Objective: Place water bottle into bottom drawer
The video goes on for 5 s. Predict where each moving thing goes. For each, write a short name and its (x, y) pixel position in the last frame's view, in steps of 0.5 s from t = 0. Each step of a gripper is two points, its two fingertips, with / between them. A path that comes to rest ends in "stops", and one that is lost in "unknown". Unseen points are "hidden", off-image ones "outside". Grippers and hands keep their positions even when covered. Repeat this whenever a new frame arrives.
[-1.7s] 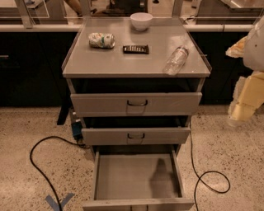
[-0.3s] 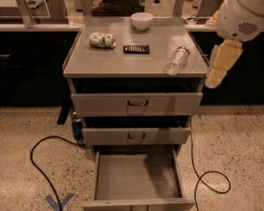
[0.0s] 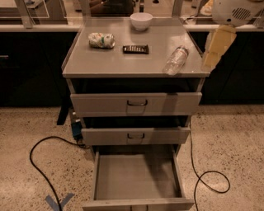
robot gripper with yellow fingers: (206, 69)/(201, 11) (202, 65)/(197, 6) (195, 60)/(187, 4) (189, 57)/(180, 4) (190, 57)/(181, 7) (190, 56)/(181, 9) (192, 57)/(179, 11) (195, 59)/(175, 16) (198, 60)/(172, 20) (198, 58)/(170, 21) (200, 59)/(171, 24)

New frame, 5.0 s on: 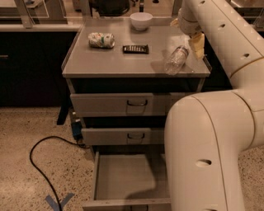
clear plastic water bottle: (177, 61) (177, 61) (177, 61) (176, 61) (176, 61) (174, 61) (172, 61) (165, 56) (157, 56) (155, 63) (155, 70)
robot gripper with yellow fingers: (200, 59)/(171, 24) (198, 61)/(170, 28) (196, 64)/(168, 33) (194, 66)/(167, 37) (192, 68)/(168, 42) (188, 64)/(171, 46) (184, 61)/(174, 51) (176, 60)/(167, 48) (167, 61)/(158, 48) (166, 69)/(156, 55) (168, 76)/(158, 60)

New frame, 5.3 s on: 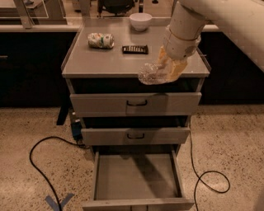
clear plastic water bottle: (156, 74) (150, 98) (145, 118) (144, 122) (147, 130) (149, 144) (151, 151) (151, 157) (152, 163) (152, 169) (151, 174)
robot gripper with yellow fingers: (171, 80)/(160, 63) (165, 104)/(154, 88) (158, 124)/(148, 108) (156, 128)/(147, 113) (158, 137)/(149, 123) (158, 151)/(151, 137) (159, 159)/(152, 145) (159, 165)/(153, 152) (159, 171)/(154, 158) (158, 177)/(154, 164) (157, 183)/(153, 171)

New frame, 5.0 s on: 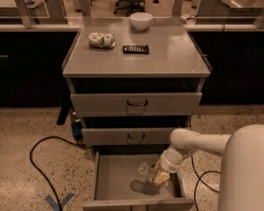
clear plastic water bottle: (151, 174) (147, 173) (145, 170) (144, 168) (142, 170) (140, 174) (137, 178) (136, 179) (135, 181) stops
robot gripper with yellow fingers: (157, 183)/(153, 171) (152, 182)/(150, 170) (149, 178)/(148, 167) (147, 176)/(147, 165) (146, 178)/(146, 167) (142, 181)/(143, 170) (140, 185)/(140, 174) (139, 185)/(139, 174) stops

